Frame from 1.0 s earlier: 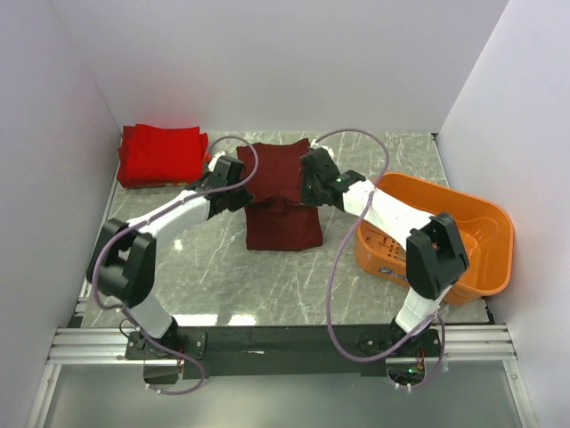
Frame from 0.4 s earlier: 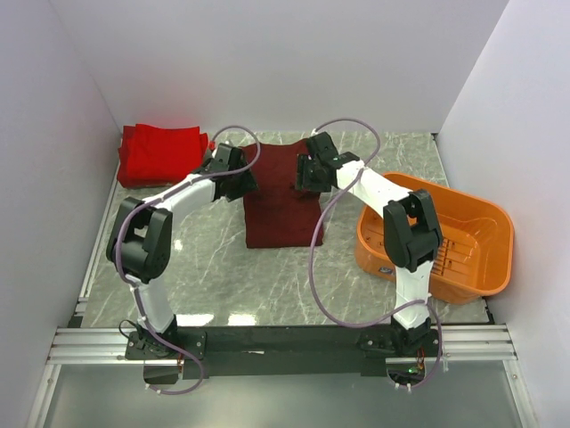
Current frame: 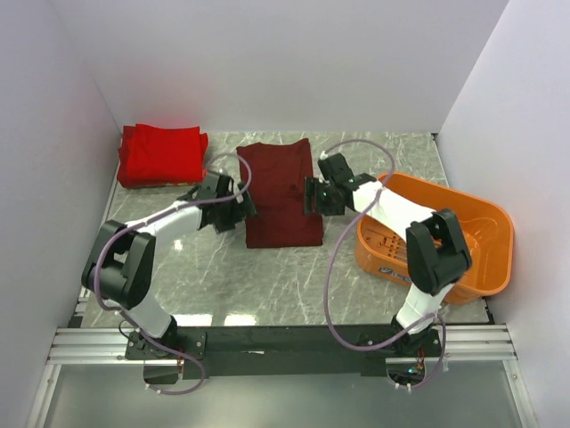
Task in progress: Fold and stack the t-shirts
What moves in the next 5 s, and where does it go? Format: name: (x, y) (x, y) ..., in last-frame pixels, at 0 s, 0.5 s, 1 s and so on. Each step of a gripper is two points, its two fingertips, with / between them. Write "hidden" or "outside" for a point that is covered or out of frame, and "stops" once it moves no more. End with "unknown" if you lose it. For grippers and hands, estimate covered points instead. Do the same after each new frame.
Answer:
dark red t-shirt: (281, 194) (281, 194) (278, 198) (272, 213) (271, 200) (270, 191) (269, 186) (269, 185) (269, 185) (269, 185) (255, 181)
robot's left gripper: (236, 227)/(259, 215) (248, 242)/(254, 239) (250, 246)/(250, 246) (235, 259)/(235, 259) (235, 201)/(235, 201) (234, 166)/(234, 166) (231, 160)/(251, 146) (228, 175)/(250, 166) (229, 182)/(250, 176) (243, 178)/(243, 178) (226, 168)/(226, 168)
robot's right gripper: (304, 213)/(324, 214) (314, 238)/(326, 238) (314, 246)/(314, 246) (312, 259)/(312, 259) (306, 198)/(306, 198) (300, 162)/(300, 162) (295, 151)/(310, 156) (299, 160)/(317, 165) (300, 168)/(319, 174) (309, 167)/(330, 171) (324, 170)/(348, 173)

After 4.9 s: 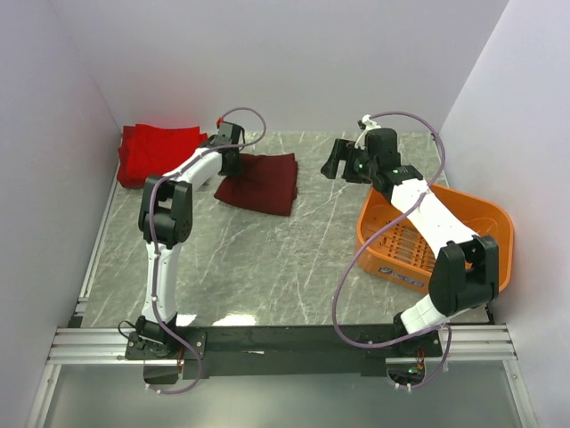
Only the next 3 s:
dark red t-shirt: (259, 183) (232, 169) (194, 149) (189, 131) (169, 139) (162, 146) (161, 148)
robot's left gripper: (231, 174)/(231, 174) (210, 149)/(210, 149) (186, 112)/(186, 112) (172, 100)/(172, 100) (131, 115)/(131, 115) (111, 132)/(140, 124) (184, 156)/(212, 143)
robot's right gripper: (322, 170)/(346, 173) (328, 172)/(353, 174) (330, 173)/(356, 175) (330, 175)/(355, 178) (331, 175)/(356, 178) (335, 173)/(362, 177) (336, 177)/(363, 182)

